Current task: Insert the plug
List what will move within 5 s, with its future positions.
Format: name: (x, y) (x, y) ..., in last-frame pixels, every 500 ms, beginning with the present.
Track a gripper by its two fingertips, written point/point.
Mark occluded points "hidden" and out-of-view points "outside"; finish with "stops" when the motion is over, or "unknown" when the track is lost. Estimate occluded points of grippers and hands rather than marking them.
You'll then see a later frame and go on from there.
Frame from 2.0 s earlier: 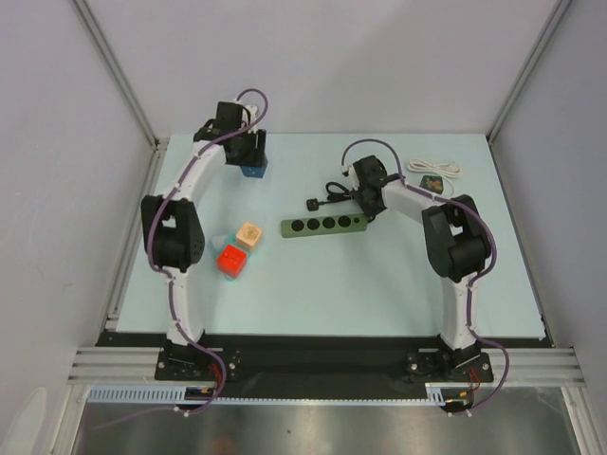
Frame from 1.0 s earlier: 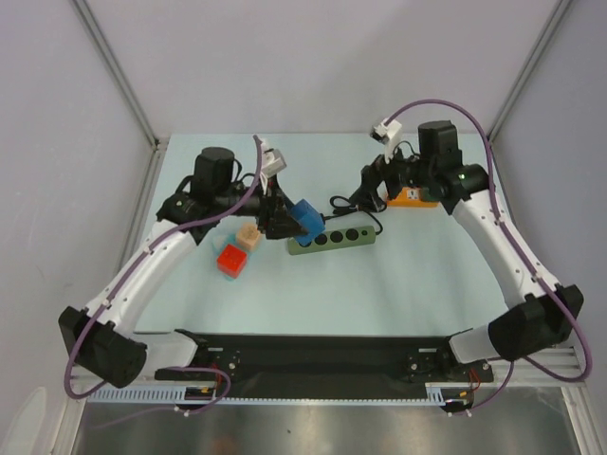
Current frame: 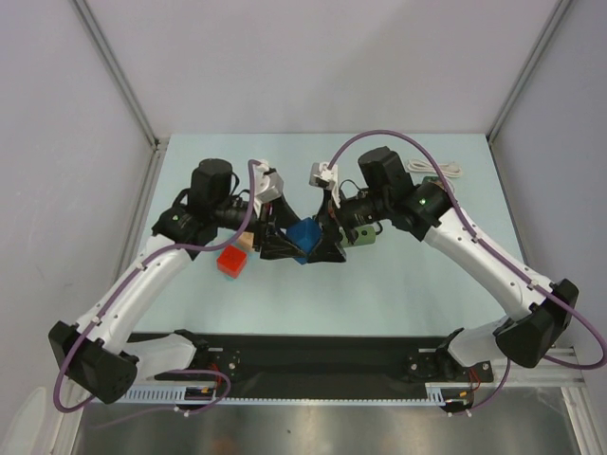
blue cube adapter: (304, 239) (307, 241) (317, 239) (317, 237) (317, 236) (318, 230) (336, 221) (345, 215) (353, 226) stops
robot's left gripper: (308, 231)/(307, 253) (309, 230)/(308, 252) (311, 231)/(306, 256) (311, 231)/(307, 252) (311, 232)/(308, 252) (311, 227)/(310, 250) (281, 199)/(301, 215) (233, 209)/(265, 215) (229, 204)/(262, 209) stops
robot's right gripper: (307, 258)/(310, 230) (308, 255)/(309, 234) (320, 255)/(317, 234) (319, 252)/(318, 233) (314, 251)/(313, 230) (313, 247)/(312, 230) (326, 225)/(341, 217) (333, 211)/(353, 209) (344, 229)/(364, 227) stops

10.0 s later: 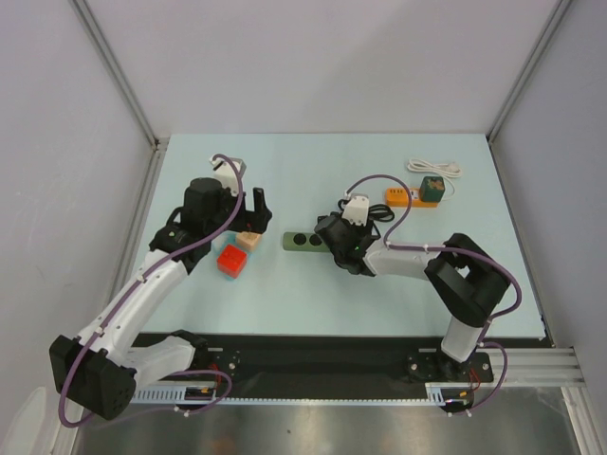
robot's left gripper: (239, 208)/(271, 214) (239, 208)/(270, 214) (239, 208)/(271, 214) (237, 209)/(269, 214) (174, 210)/(204, 193) (165, 250)/(188, 230) (176, 252)/(196, 233) (178, 250)/(192, 237) (174, 253)/(192, 233) (177, 255)/(190, 235) (181, 248)/(188, 237)
robot's right gripper: (339, 234)/(359, 237) (328, 244)/(359, 242) (346, 222)/(350, 221) (345, 227)/(347, 227) (330, 214)/(362, 211) (327, 209)/(357, 203) (336, 208)/(364, 203) (338, 208)/(366, 203) stops

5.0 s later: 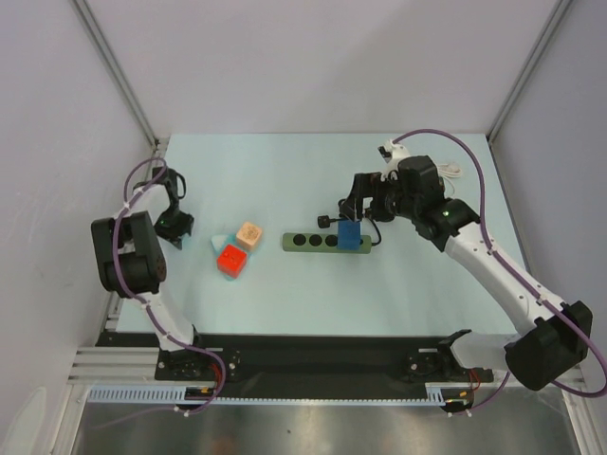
small teal plug: (182, 237) (237, 194) (262, 176) (269, 176) (270, 178) (272, 179) (296, 179) (334, 181) hidden hidden hidden
robot's left gripper: (180, 246)/(188, 235) (234, 176)/(239, 163) (267, 182)/(270, 170) (277, 185)/(280, 173) (278, 188)/(281, 176) (278, 191)/(280, 177) (269, 204)/(282, 181) (235, 184)/(265, 172) (228, 214)/(256, 205) (214, 219)/(242, 211) (205, 224)/(235, 216)
robot's right gripper: (341, 208)/(370, 203) (283, 211)/(306, 202) (257, 204)/(277, 186) (259, 192)/(276, 179) (260, 185)/(273, 175) (260, 183)/(269, 176) (297, 172)/(303, 166) (322, 197)/(329, 196) (321, 227)/(327, 220) (316, 226)/(318, 218) (321, 235)/(321, 227)

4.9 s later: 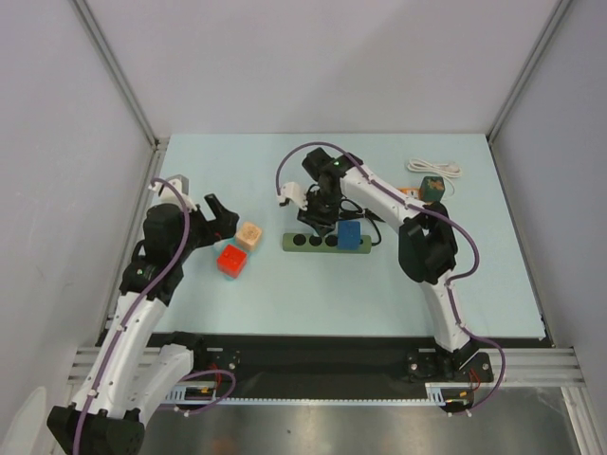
robot's right gripper: (321, 235)/(322, 227) (316, 240)/(316, 232) (317, 237)/(317, 229) (316, 241)/(316, 233) (316, 242)/(317, 234) (315, 243)/(317, 234) (311, 242)/(318, 215) (311, 242)/(317, 214) (306, 241)/(314, 214) (316, 229)/(316, 229) (314, 231)/(314, 231)

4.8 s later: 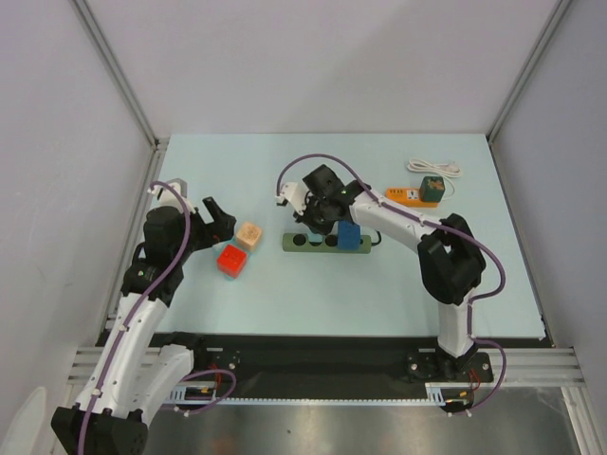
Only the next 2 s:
robot's left gripper: (202, 227)/(233, 218) (202, 226)/(233, 217) (246, 198)/(275, 204) (263, 191)/(286, 207) unknown
robot's right gripper: (315, 231)/(315, 231) (313, 218)/(314, 216) (326, 197)/(357, 180) (383, 202)/(419, 202) unknown

